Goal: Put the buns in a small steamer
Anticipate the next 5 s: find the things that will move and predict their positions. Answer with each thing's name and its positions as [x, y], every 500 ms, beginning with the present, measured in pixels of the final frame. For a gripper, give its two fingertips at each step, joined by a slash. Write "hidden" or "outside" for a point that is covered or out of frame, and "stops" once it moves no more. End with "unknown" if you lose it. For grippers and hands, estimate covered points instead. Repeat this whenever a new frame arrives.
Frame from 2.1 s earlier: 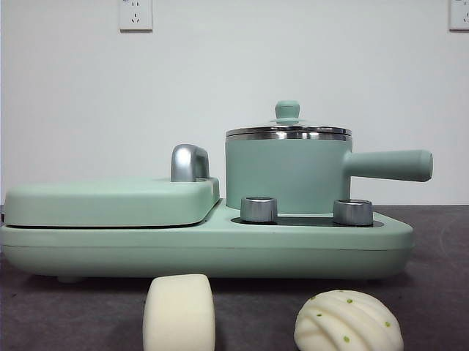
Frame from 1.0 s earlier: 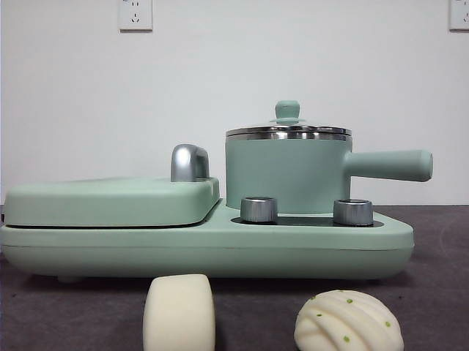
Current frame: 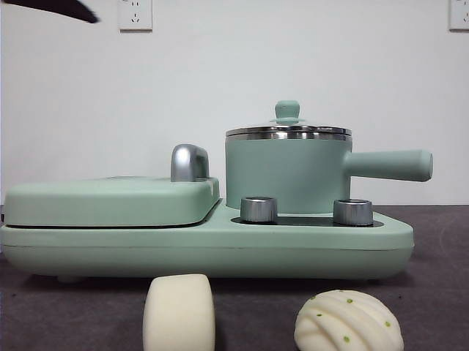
glass lid with green knob: [288, 123] [288, 123] [288, 123] [288, 123] [288, 123] [288, 123] [282, 105] [240, 76] [180, 58] [153, 62] [152, 62]
left gripper: [97, 20]/[128, 0] [179, 48]/[217, 17] [240, 87]/[286, 50] [267, 118]/[313, 97] [271, 120]/[305, 110] [279, 119]/[304, 112] [275, 96]/[297, 90] [231, 62]/[254, 58] [170, 44]/[193, 41] [142, 48]/[165, 45] [141, 48]/[164, 45]
right gripper: outside outside outside outside outside outside outside outside [212, 83]/[304, 139] [130, 245]/[243, 259] [140, 329]/[228, 319]

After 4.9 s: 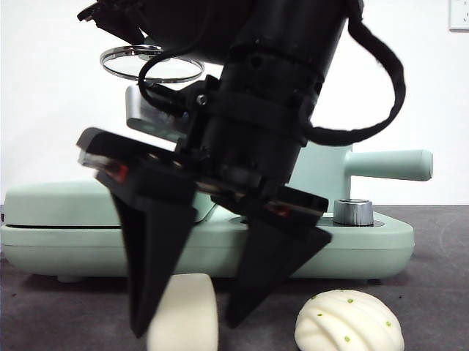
plain white rectangular bun: [182, 317] [186, 281] [235, 99] [271, 84] [270, 131] hidden hidden hidden hidden hidden hidden
right gripper: [138, 335]/[232, 325] [159, 287]/[206, 278] [215, 106]/[249, 102] [258, 87]/[281, 85] [258, 138]/[280, 139] [258, 152]/[285, 156] [247, 143]/[291, 153] [249, 105]/[300, 118] [284, 55]/[339, 73] [307, 137]/[376, 142] [295, 274]/[375, 255]

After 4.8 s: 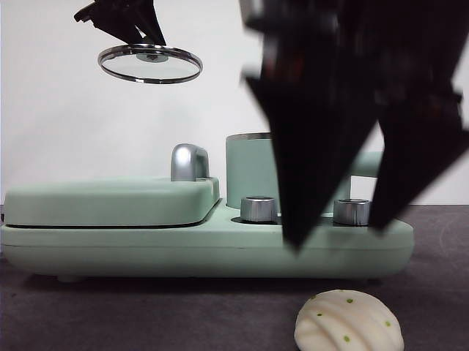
glass lid with green knob: [150, 62] [152, 63] [152, 64] [152, 64] [152, 64] [152, 64] [152, 64] [152, 64] [152, 64] [157, 63] [175, 61]
swirled bun with green flecks: [349, 328] [349, 328] [348, 327] [327, 269] [292, 109] [300, 97] hidden hidden hidden hidden hidden
left gripper: [141, 47]/[164, 45] [142, 47]/[166, 45] [143, 47]/[166, 45] [143, 47]/[166, 45] [143, 47]/[166, 45] [143, 47]/[166, 45] [143, 47]/[166, 45] [143, 47]/[166, 45] [143, 47]/[166, 45] [147, 46]/[170, 44] [165, 42]/[189, 41]
right gripper: [295, 249]/[376, 232] [296, 304]/[374, 283] [306, 341]/[369, 318] [303, 279]/[346, 262] [272, 109]/[312, 104] [286, 99]/[313, 95] [294, 141]/[317, 139] [292, 159]/[325, 157] [284, 153]/[325, 152] [306, 84]/[349, 86] [322, 40]/[364, 43]

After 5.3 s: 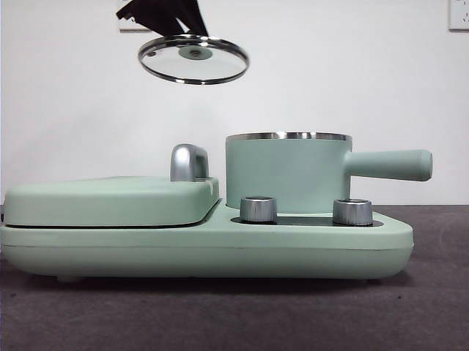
glass lid with green knob: [193, 59] [234, 50] [267, 52] [286, 100] [288, 114] [290, 120] stops
left gripper: [183, 39]/[207, 37] [222, 29]/[246, 27] [255, 31]/[281, 28] [276, 81]/[301, 79] [279, 98]/[304, 95] [279, 113]/[303, 108] [279, 108]/[304, 102] [266, 69]/[307, 40] outside outside outside

